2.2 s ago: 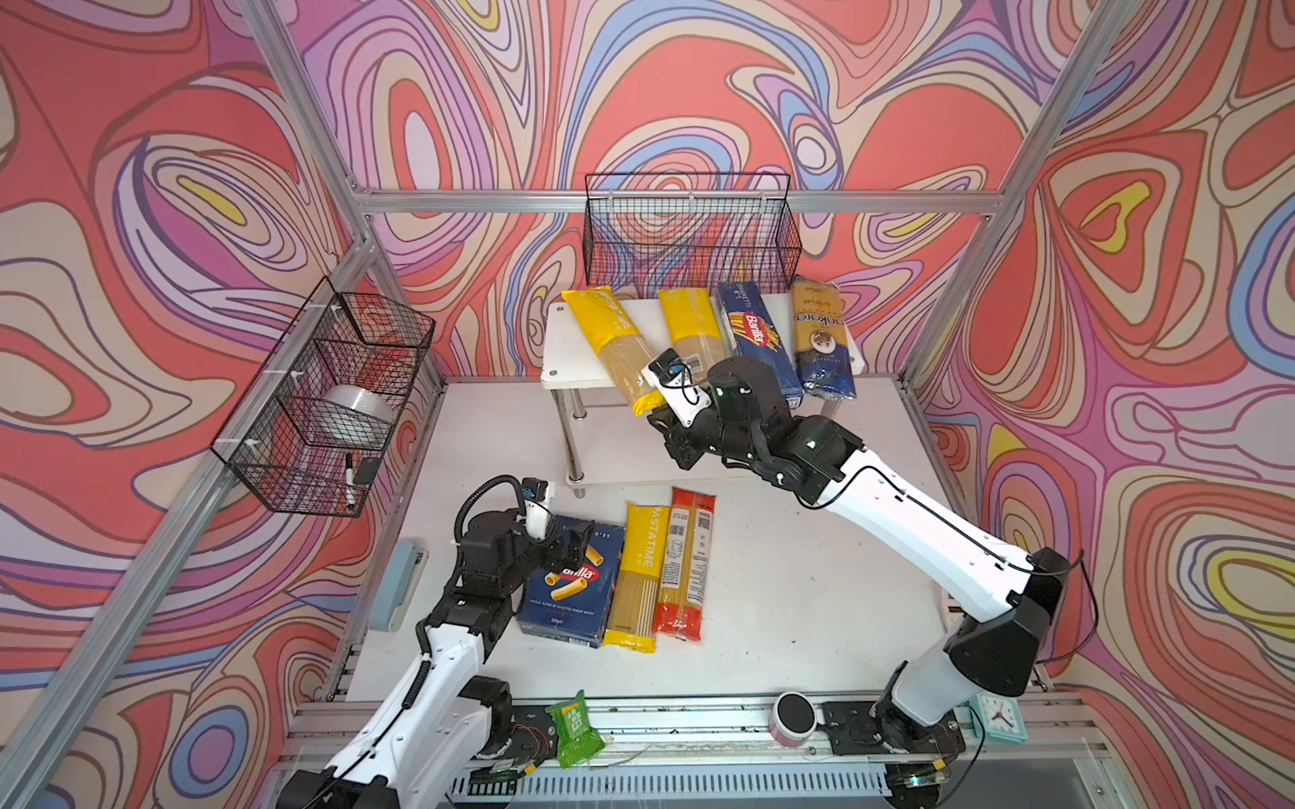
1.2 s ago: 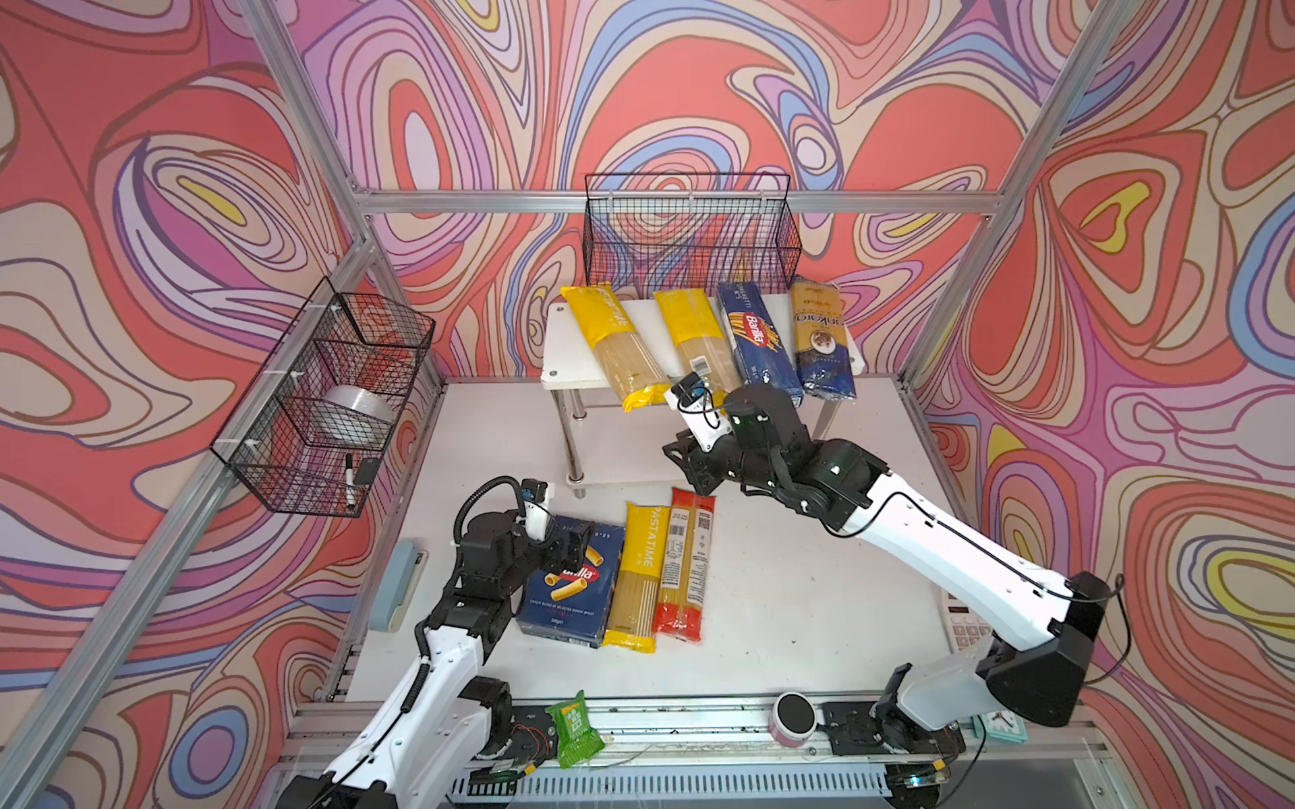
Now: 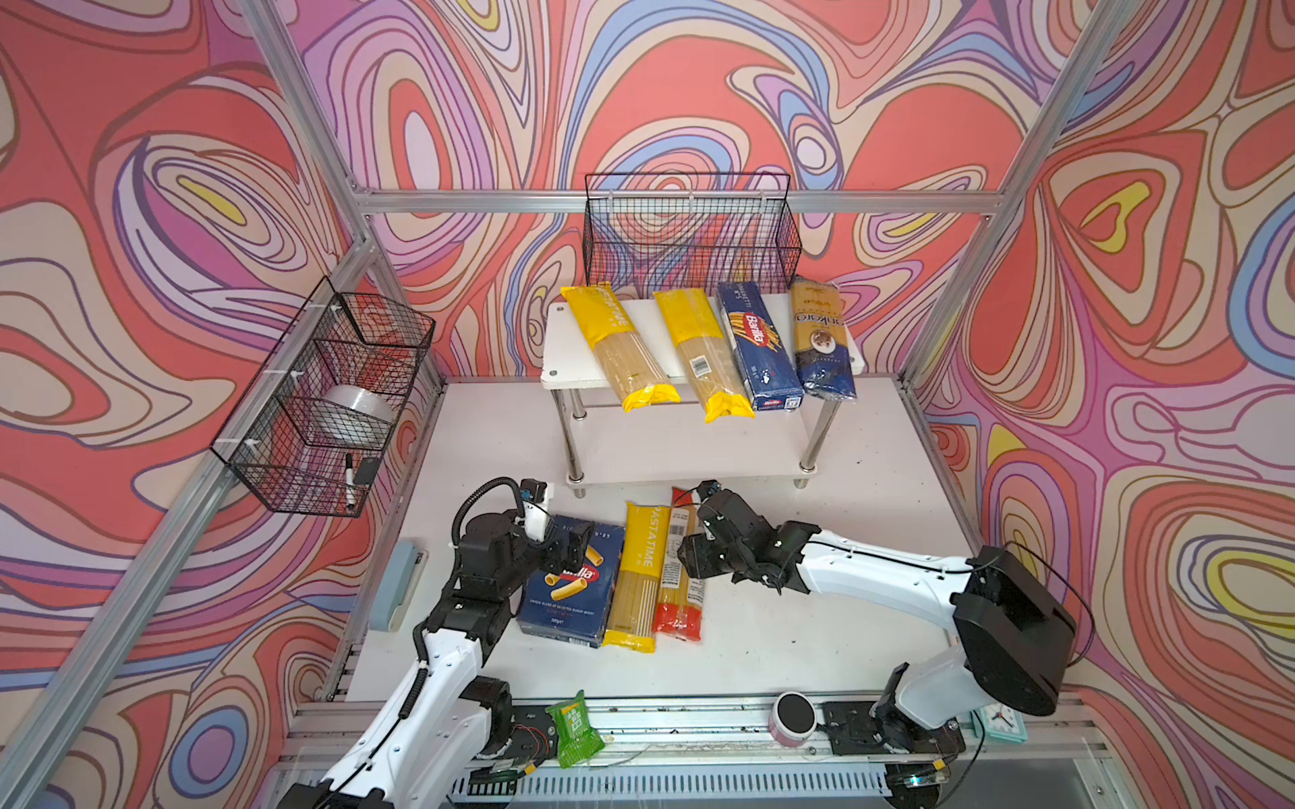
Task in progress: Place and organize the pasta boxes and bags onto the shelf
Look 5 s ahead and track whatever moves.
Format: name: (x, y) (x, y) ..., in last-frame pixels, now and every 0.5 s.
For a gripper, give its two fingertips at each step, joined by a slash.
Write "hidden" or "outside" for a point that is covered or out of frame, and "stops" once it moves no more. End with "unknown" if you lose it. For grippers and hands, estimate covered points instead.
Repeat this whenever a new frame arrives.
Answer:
robot's right gripper: (680, 554)/(706, 549) (673, 544)/(706, 538) (667, 552)/(707, 542) (670, 572)/(712, 559) (702, 568)/(746, 558) (667, 573)/(710, 561) (675, 579)/(719, 573) (672, 583)/(715, 576) (677, 581)/(711, 577) (687, 579)/(706, 577) (710, 581)/(717, 580)

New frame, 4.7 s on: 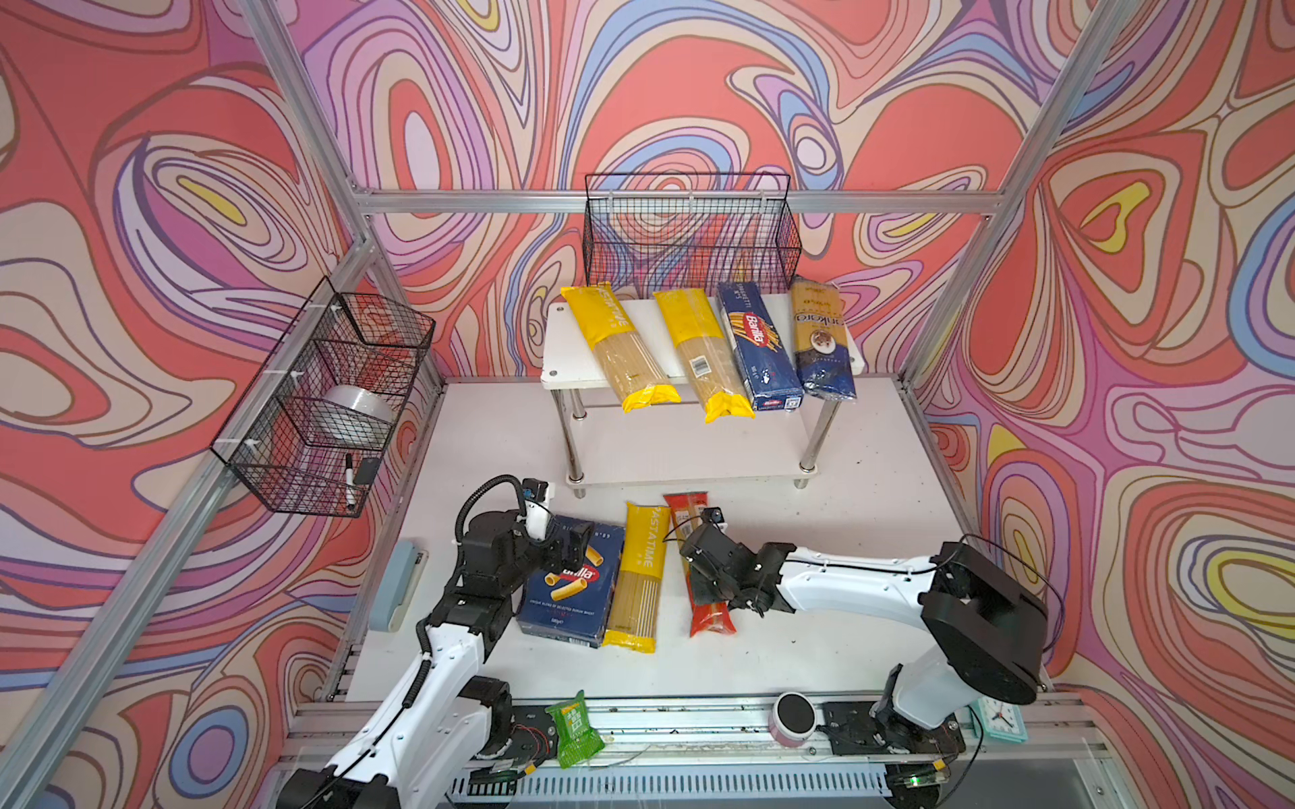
red spaghetti bag: (700, 562) (715, 549) (733, 533) (762, 508) (774, 485) (779, 471) (779, 449) (778, 437) stops
robot's right gripper: (697, 578)/(708, 577) (714, 575)/(722, 574) (733, 551)/(740, 550) (762, 525)/(769, 524) (771, 502)/(779, 502) (778, 490)/(786, 490) (777, 464)/(784, 465) (777, 447)/(784, 448) (774, 448)/(781, 449) (764, 432)/(788, 436) (782, 469)/(801, 474)

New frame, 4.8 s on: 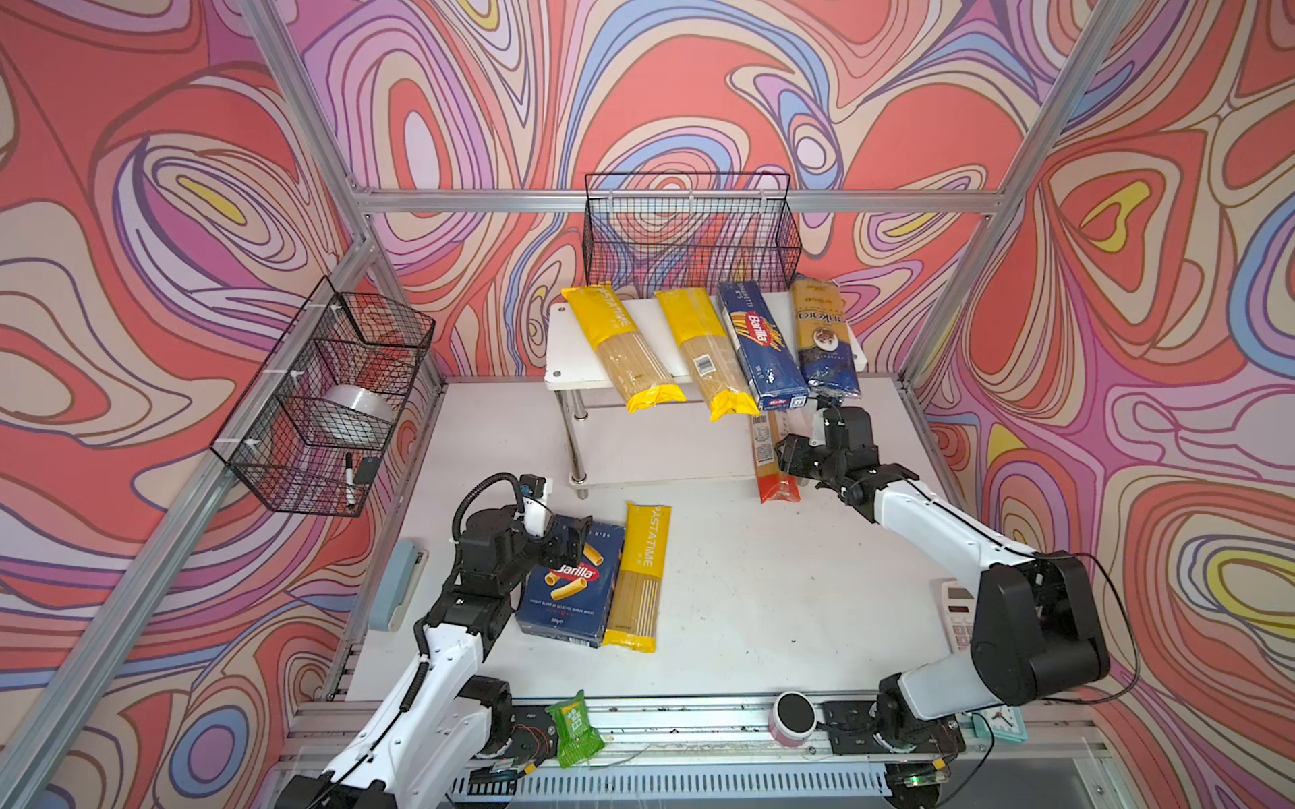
robot's left gripper: (543, 504)/(590, 519) (543, 504)/(590, 519) (542, 504)/(590, 519) (544, 508)/(590, 522) (543, 506)/(590, 521) (543, 506)/(590, 521) (540, 511)/(587, 521) (535, 544)/(579, 544) (537, 544)/(580, 540) stops
robot's right gripper: (777, 447)/(801, 451) (787, 480)/(798, 484) (771, 506)/(776, 508) (764, 503)/(769, 505) (764, 479)/(769, 481) (770, 485)/(775, 487) (727, 507)/(737, 507) (701, 520)/(718, 518) (669, 541)/(695, 535) (652, 557)/(683, 548) (644, 564)/(677, 552)

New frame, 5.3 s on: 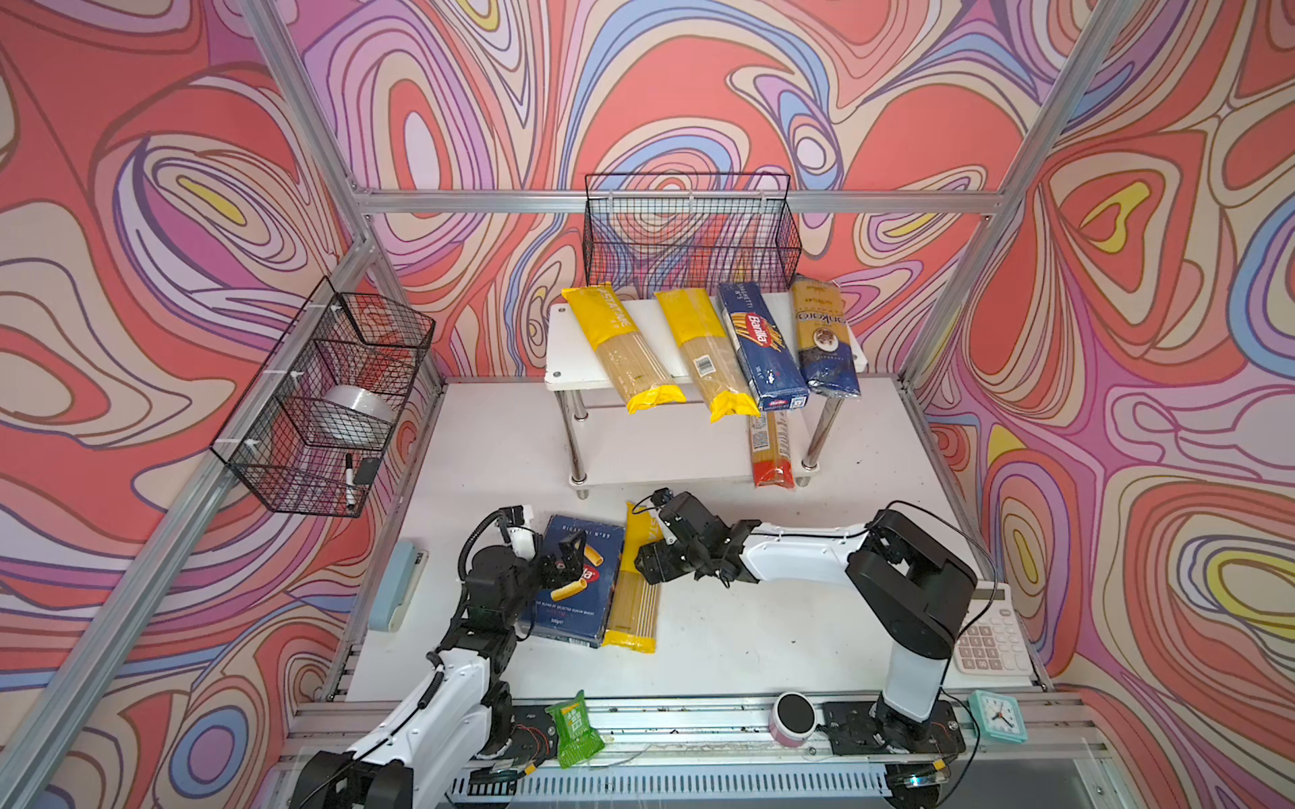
yellow spaghetti bag: (637, 576) (638, 576) (664, 570) (682, 566) (684, 566) (684, 566) (684, 566) (684, 566) (688, 570) stops
robot's right gripper: (636, 565)/(670, 553) (635, 567)/(667, 551) (661, 558)/(693, 542) (680, 555)/(722, 544) (663, 593)/(708, 583) (657, 591)/(702, 581) (663, 592)/(700, 582) (666, 593)/(700, 584) (681, 600)/(708, 594) (688, 598)/(708, 594) (690, 588)/(707, 584)

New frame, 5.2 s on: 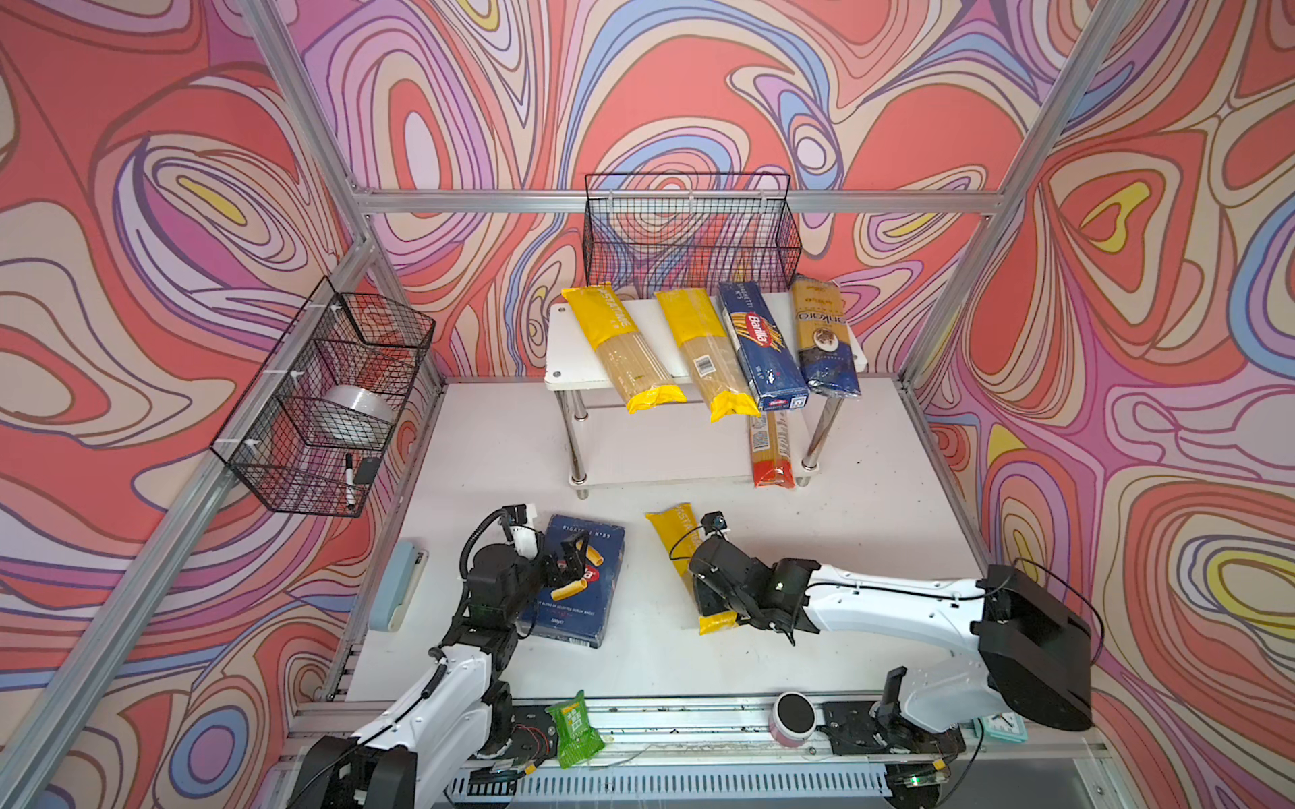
yellow spaghetti bag: (694, 568) (694, 574) (694, 576) (694, 576) (693, 575) (691, 574) (694, 572) (706, 568) (714, 550) (723, 537) (718, 510)
robot's right gripper: (695, 581)/(711, 577) (699, 572)/(711, 569) (667, 579)/(711, 562) (673, 589)/(714, 569) (674, 593)/(712, 573) (677, 585)/(702, 573) (681, 579)/(698, 572) (698, 576)/(712, 572) (702, 555)/(714, 553) (715, 541)/(727, 540) (709, 514)/(721, 513)

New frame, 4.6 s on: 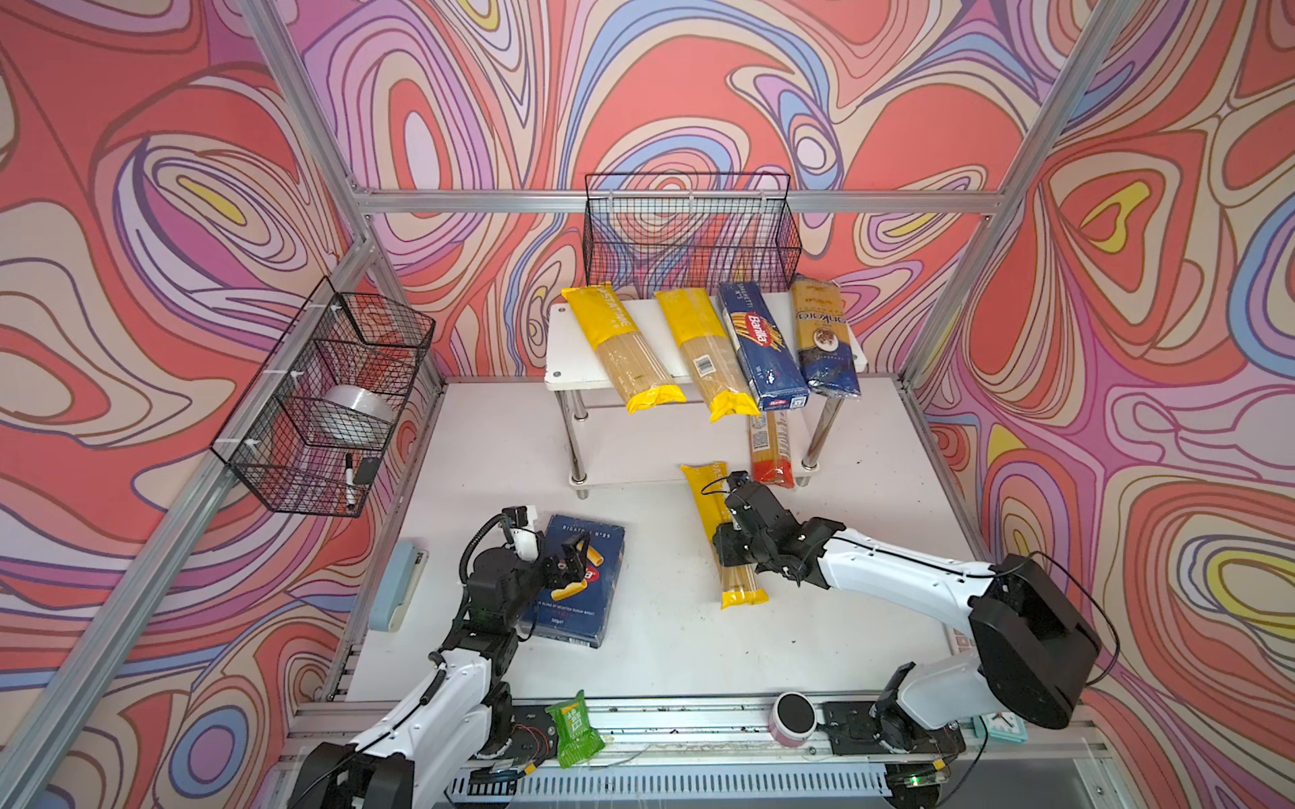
yellow spaghetti bag: (724, 534) (716, 504) (716, 489) (722, 472) (727, 454) (730, 442) stops
robot's right gripper: (715, 539)/(727, 537) (706, 509)/(718, 508) (706, 494)/(717, 494) (709, 469)/(720, 469) (720, 456)/(731, 456) (720, 448)/(731, 448) (724, 438)/(734, 439) (719, 437)/(739, 438) (716, 430)/(743, 433) (727, 444)/(755, 445) (738, 479)/(762, 480)

